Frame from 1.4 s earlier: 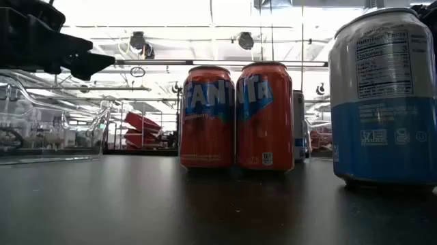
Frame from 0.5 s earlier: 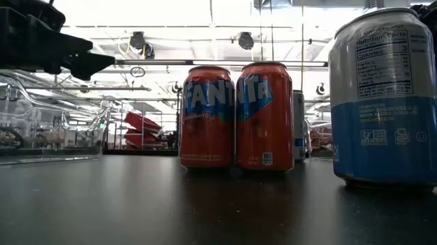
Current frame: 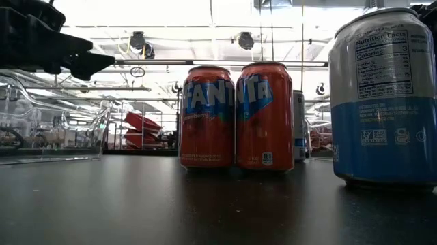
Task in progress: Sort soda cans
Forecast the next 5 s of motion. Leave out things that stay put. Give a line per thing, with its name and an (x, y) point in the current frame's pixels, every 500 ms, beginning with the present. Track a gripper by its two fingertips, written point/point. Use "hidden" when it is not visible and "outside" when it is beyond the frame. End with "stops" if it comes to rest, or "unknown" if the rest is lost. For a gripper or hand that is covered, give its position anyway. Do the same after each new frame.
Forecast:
robot's left gripper: (114, 62)/(90, 48) (114, 62)/(90, 48) (114, 62)/(90, 48) (114, 62)/(90, 48) (114, 62)/(90, 48) (114, 62)/(90, 48) (116, 63)/(96, 46) (117, 55)/(104, 28) (122, 14)/outside (104, 24)/(103, 3) (63, 65)/(73, 45)

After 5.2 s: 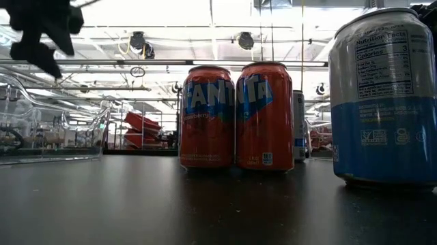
clear plastic bin: (49, 124) (49, 124) (49, 124) (49, 124) (54, 124) (66, 123) (89, 123) (111, 125) (110, 127) stops
robot's left gripper: (61, 83)/(73, 62) (64, 107)/(81, 93) (73, 119)/(91, 108) (67, 138)/(87, 135) (74, 143)/(78, 143) (105, 142)/(105, 141) (145, 135)/(145, 135) (154, 132)/(154, 132) (159, 131)/(162, 130) stops

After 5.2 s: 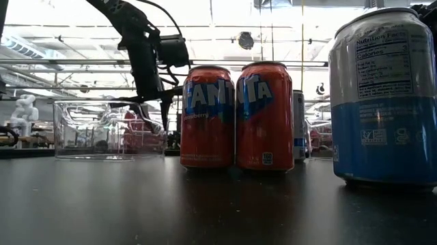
robot's left gripper: (153, 133)/(166, 130) (155, 124)/(169, 120) (147, 84)/(159, 77) (131, 65)/(136, 54) (156, 38)/(158, 24) (157, 14)/outside (164, 29)/(160, 14) (137, 38)/(132, 28) (118, 42)/(115, 35) (116, 46)/(116, 42) (116, 46)/(116, 42)
robot's right gripper: (357, 49)/(335, 72) (357, 49)/(335, 72) (357, 49)/(335, 72) (357, 49)/(335, 72) (357, 48)/(335, 72) (357, 49)/(335, 72) (349, 38)/(333, 68) (328, 15)/(324, 44) (285, 16)/(300, 38) (321, 64)/(357, 72) (351, 85)/(387, 84)

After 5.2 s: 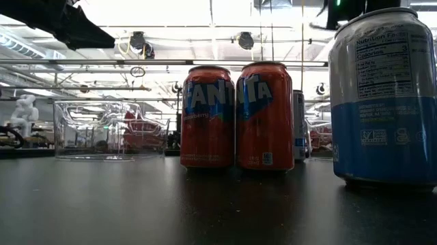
clear plastic bin: (362, 131) (362, 131) (361, 131) (357, 131) (352, 131) (347, 131) (341, 131) stops
silver and blue can: (287, 126) (287, 126) (286, 126) (284, 126) (281, 126) (278, 126) hidden hidden hidden hidden hidden
robot's right gripper: (358, 98)/(392, 96) (366, 126)/(400, 124) (381, 133)/(401, 131) (390, 132)/(391, 132) (375, 132)/(375, 132) (369, 131)/(369, 131) (360, 134)/(360, 134) (359, 133)/(359, 133) (354, 130)/(361, 130) (327, 78)/(336, 82) (265, 27)/(270, 34)

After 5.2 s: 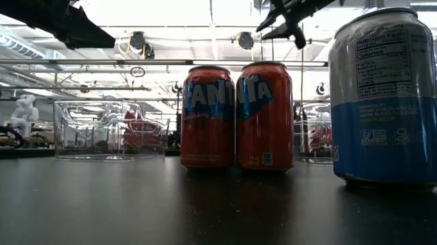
silver and blue can: hidden hidden hidden hidden hidden hidden hidden hidden hidden (316, 75) (336, 91)
robot's right gripper: (254, 34)/(258, 40) (253, 65)/(261, 72) (253, 68)/(272, 84) (242, 46)/(260, 62) (249, 80)/(269, 88) (252, 102)/(273, 107) (258, 110)/(274, 112) (256, 104)/(270, 107) (264, 60)/(278, 66) (310, 46)/(325, 51) (313, 85)/(330, 88)

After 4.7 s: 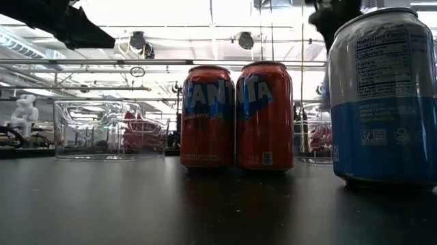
silver and blue can: (338, 80) (335, 99) (331, 117) (329, 128) stops
robot's right gripper: (331, 63)/(348, 65) (316, 101)/(333, 101) (316, 109)/(331, 109) (313, 110)/(334, 110) (310, 95)/(331, 97) (273, 40)/(290, 54) (256, 53)/(272, 66) (264, 72)/(280, 82) (264, 91)/(280, 97) (267, 77)/(283, 85) (267, 69)/(282, 78)

